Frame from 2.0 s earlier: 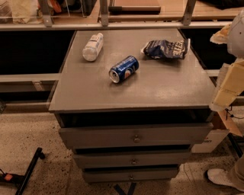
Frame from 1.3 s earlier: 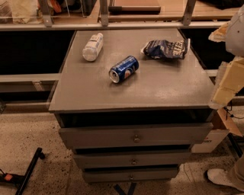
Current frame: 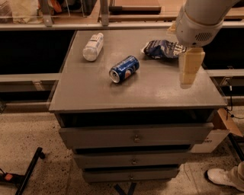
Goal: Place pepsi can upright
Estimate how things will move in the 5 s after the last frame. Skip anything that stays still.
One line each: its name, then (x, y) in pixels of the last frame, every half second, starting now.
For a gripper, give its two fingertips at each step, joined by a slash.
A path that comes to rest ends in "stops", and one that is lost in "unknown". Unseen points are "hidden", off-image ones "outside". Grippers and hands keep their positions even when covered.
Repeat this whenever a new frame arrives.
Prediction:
robot gripper with yellow fingers: (185, 86)/(169, 32) (176, 82)/(153, 30) (166, 79)/(137, 32) (160, 78)/(128, 37) (153, 76)/(118, 42) (148, 77)/(113, 47) (143, 80)/(109, 51) (140, 82)/(109, 56) (134, 82)/(112, 63) (129, 81)/(113, 66) (129, 79)/(114, 64)

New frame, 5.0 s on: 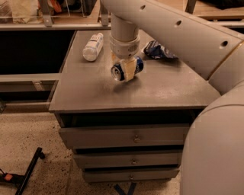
blue Pepsi can: (127, 69) (134, 60) (133, 49) (127, 36) (121, 35) (114, 41) (105, 50) (104, 58) (104, 63) (104, 69) (104, 72)
robot gripper with yellow fingers: (129, 79)/(114, 64) (132, 69)/(123, 51) (127, 56)/(124, 38) (120, 41)/(121, 24) (113, 38)/(115, 22) (106, 43)/(109, 27) (98, 51)/(102, 37) (97, 58)/(103, 43) (98, 64)/(103, 50) (99, 71)/(104, 55) (104, 80)/(104, 55)

